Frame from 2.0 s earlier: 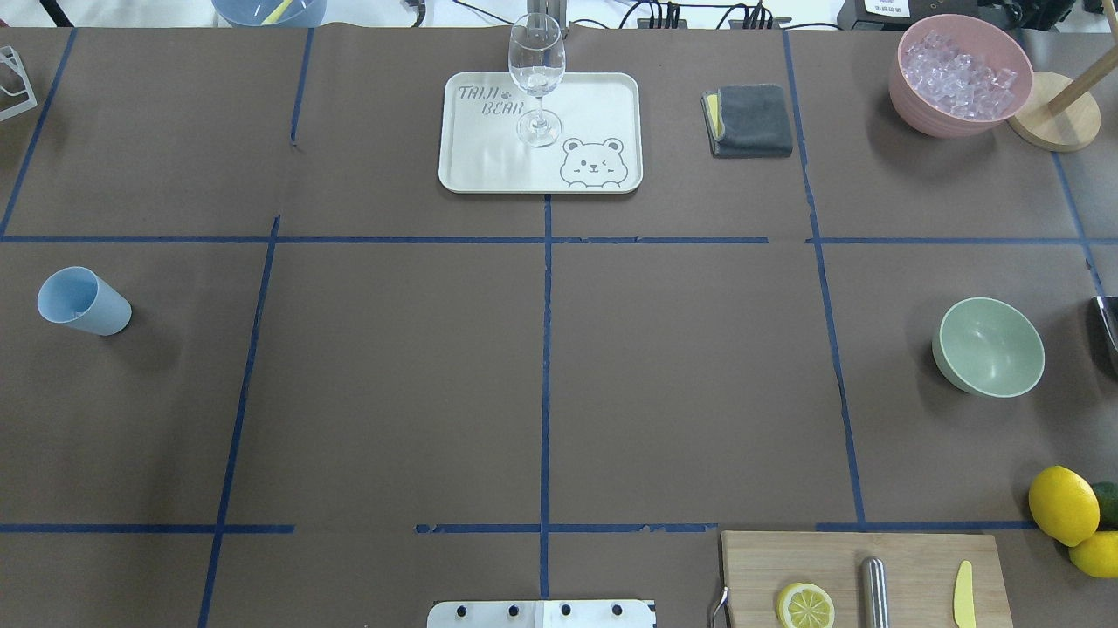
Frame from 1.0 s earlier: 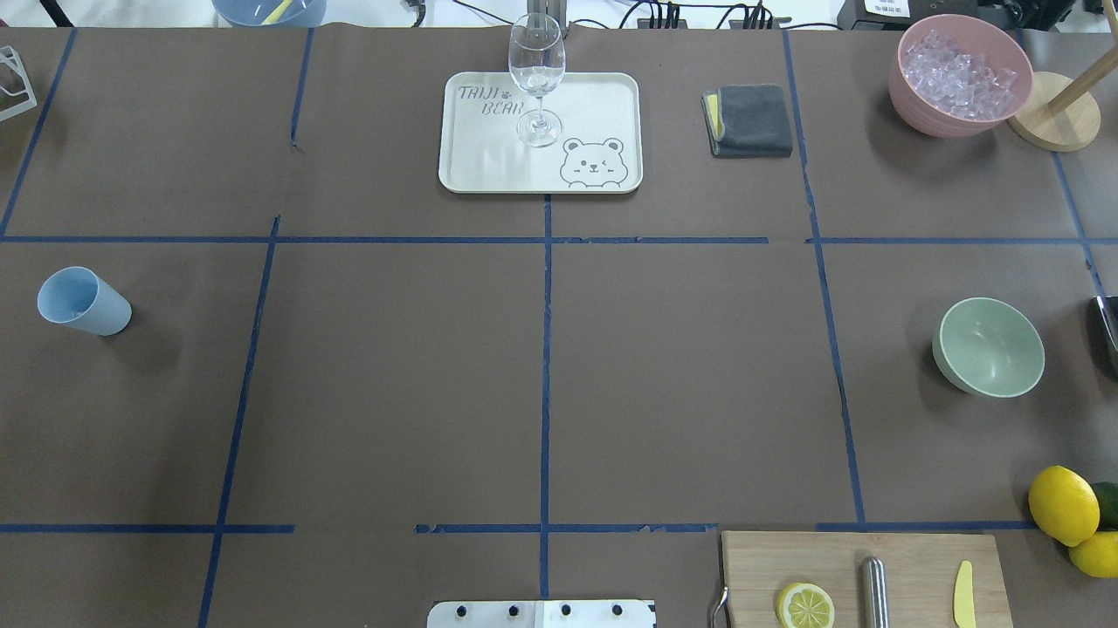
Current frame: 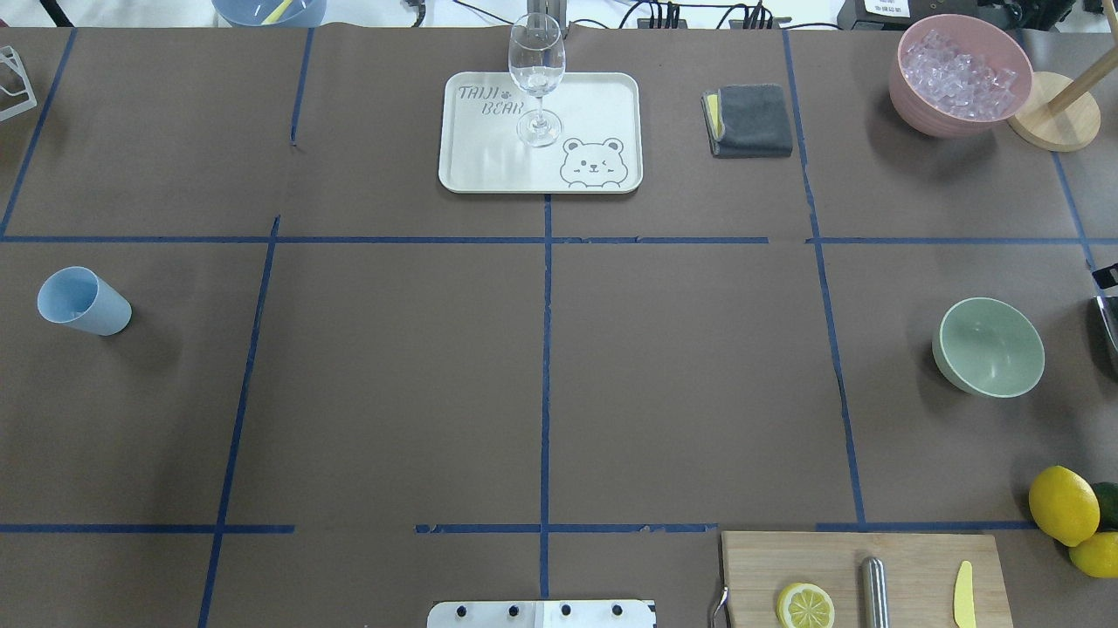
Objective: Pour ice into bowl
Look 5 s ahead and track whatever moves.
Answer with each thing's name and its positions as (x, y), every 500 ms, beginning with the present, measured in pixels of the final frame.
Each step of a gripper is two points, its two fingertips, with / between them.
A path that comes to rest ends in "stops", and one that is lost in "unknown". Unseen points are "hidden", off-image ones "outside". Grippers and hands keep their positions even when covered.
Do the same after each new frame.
green bowl: (989, 347) (989, 347) (985, 346) (946, 332) (907, 318) (819, 313) (646, 324) (472, 334) (403, 338) (394, 338) (391, 338)
robot's right gripper: (1094, 282)/outside (994, 311)/(1050, 296) (998, 334)/(1048, 320) (1013, 336)/(1023, 333) (989, 318)/(991, 317) (849, 294)/(851, 294) (662, 309)/(664, 309) (501, 337)/(504, 337) (440, 339)/(445, 340) (416, 330)/(461, 334) (479, 241)/(550, 242)

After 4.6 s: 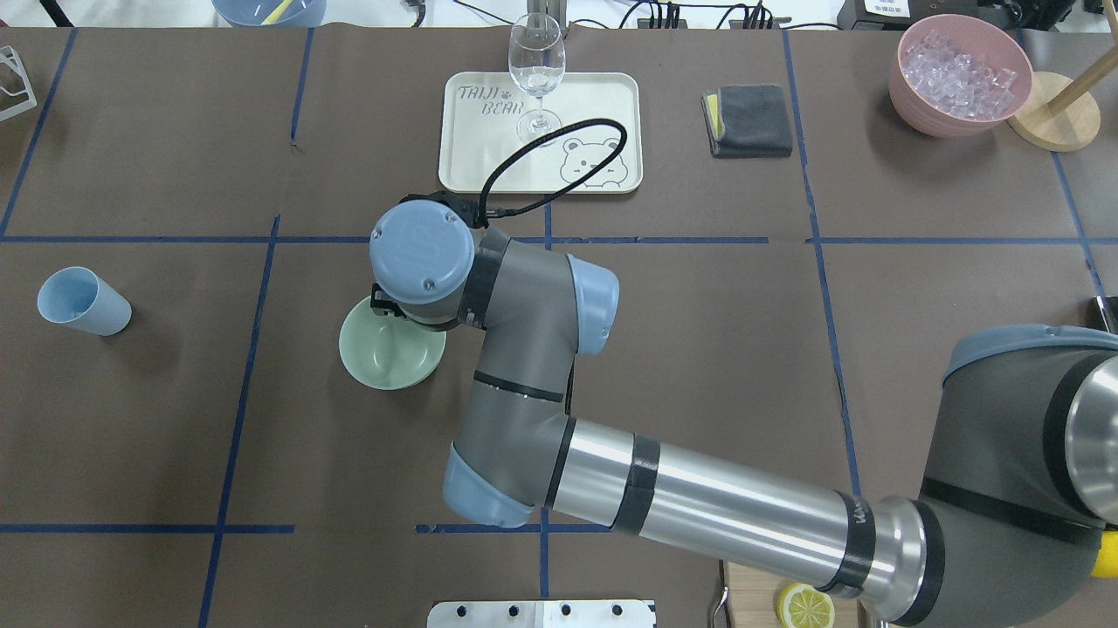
robot's left gripper: outside outside outside outside outside outside outside/(5, 290) (7, 323)/(67, 334) (7, 328)/(70, 334) (26, 318)/(89, 324) (49, 310)/(111, 316)
robot's right gripper: (413, 313)/(473, 317) (539, 217)/(609, 215) (850, 156)/(912, 138) (1107, 151)/outside outside outside outside outside stops

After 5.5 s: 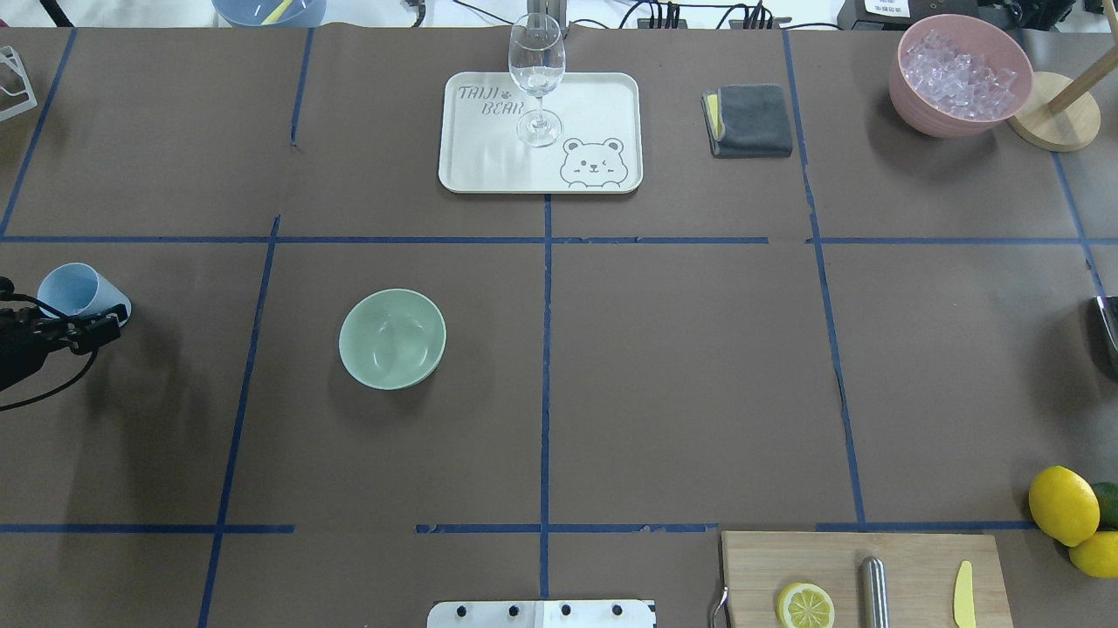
light blue cup: (84, 297) (84, 295) (84, 293) (89, 288) (105, 264) (138, 233) (199, 226) (260, 219) (315, 228) (335, 248) (332, 251)
clear ice cubes: hidden hidden hidden hidden hidden (141, 245) (199, 235) (257, 225) (309, 233) hidden hidden
robot's left gripper: (62, 306)/(122, 312) (66, 304)/(127, 309) (72, 301)/(128, 307) (84, 295)/(128, 300) (98, 262)/(144, 281) (136, 225)/(179, 255) (146, 180)/(193, 213) (219, 176)/(264, 211) (295, 212)/(333, 248) (314, 221)/(337, 258) (317, 221)/(325, 256)

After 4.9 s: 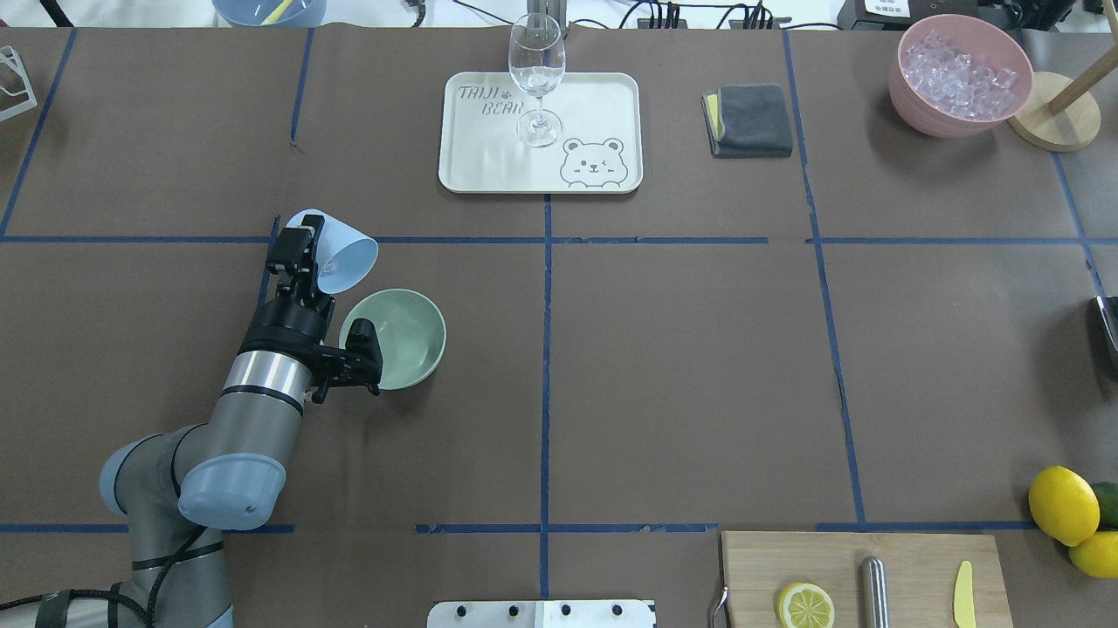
light blue cup: (334, 251) (328, 250) (325, 252) (332, 267) (332, 267) (328, 265) (318, 258) (321, 260) (319, 250) (270, 264) (161, 288)
clear ice cubes: hidden hidden (386, 328) (402, 345) stops
robot's left gripper: (316, 221)/(327, 256) (320, 219)/(315, 252) (325, 226)/(310, 255) (332, 240)/(316, 267) (333, 242)/(316, 268) (328, 237)/(316, 264) (301, 225)/(317, 258) (297, 235)/(348, 266) (307, 232)/(363, 251) (272, 261)/(321, 272) (146, 283)/(195, 294)

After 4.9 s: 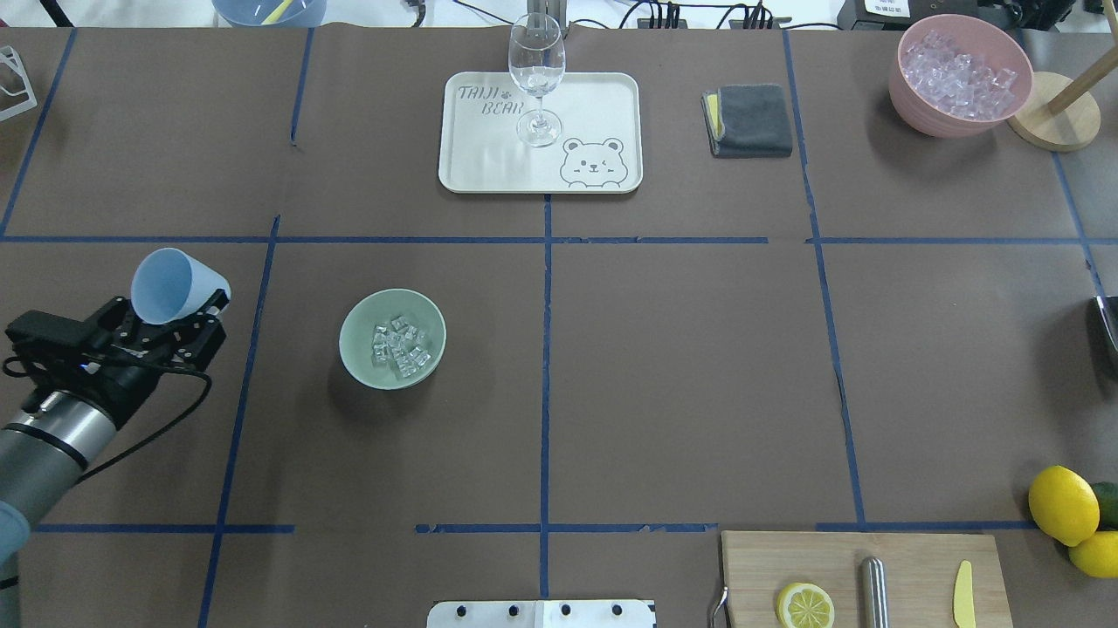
light blue cup: (180, 288) (90, 290) (77, 304) (79, 309) (80, 318) stops
robot's left gripper: (170, 282)/(218, 293) (79, 296)/(127, 301) (69, 311)/(116, 315) (73, 314)/(120, 318) (60, 318)/(124, 323) (53, 311)/(118, 316) (29, 278)/(98, 285) outside/(30, 229) outside outside outside
robot's right gripper: outside outside outside outside outside outside outside outside outside outside (1007, 170)/(1069, 152)

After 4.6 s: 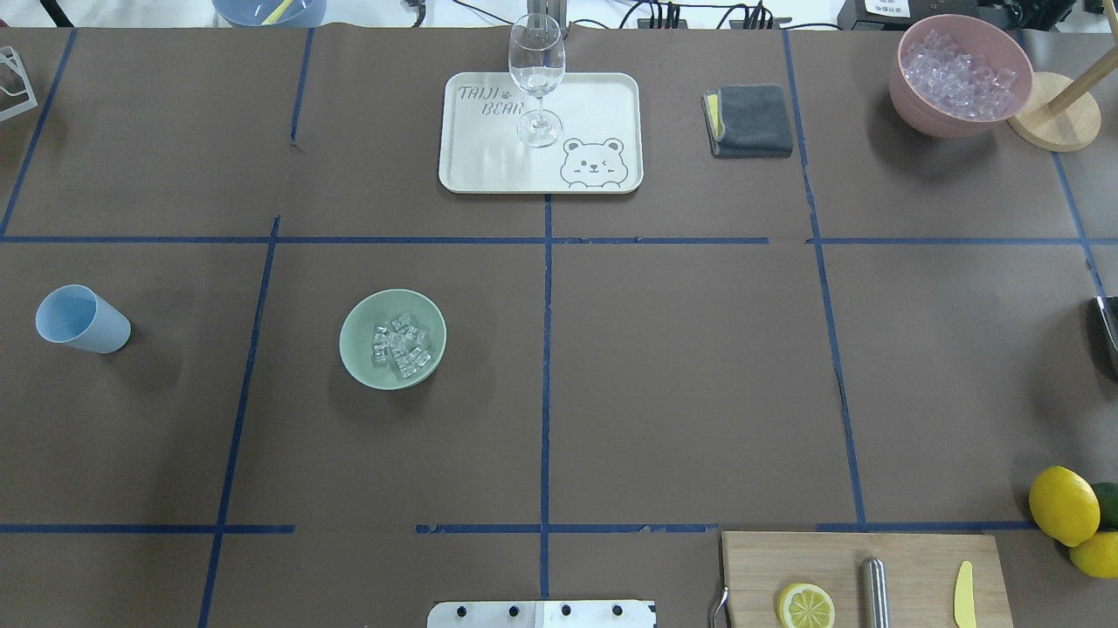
green bowl: (391, 338) (391, 338) (391, 338) (391, 338) (391, 338) (391, 338) (391, 338) (383, 335) (462, 270) (621, 215) (841, 174)
clear ice cubes: (400, 345) (400, 345) (400, 345) (400, 345) (400, 345) (400, 345) (400, 345) (394, 345) (465, 281) (616, 229) (827, 190)
robot's right gripper: outside (940, 168)/(1004, 152) (688, 218)/(763, 209) (487, 255)/(565, 254) (403, 270)/(471, 273) (403, 317)/(465, 317) (423, 332)/(454, 331) (433, 333)/(436, 333) (483, 274)/(486, 274) (689, 186)/(692, 186) (901, 141)/(903, 140)

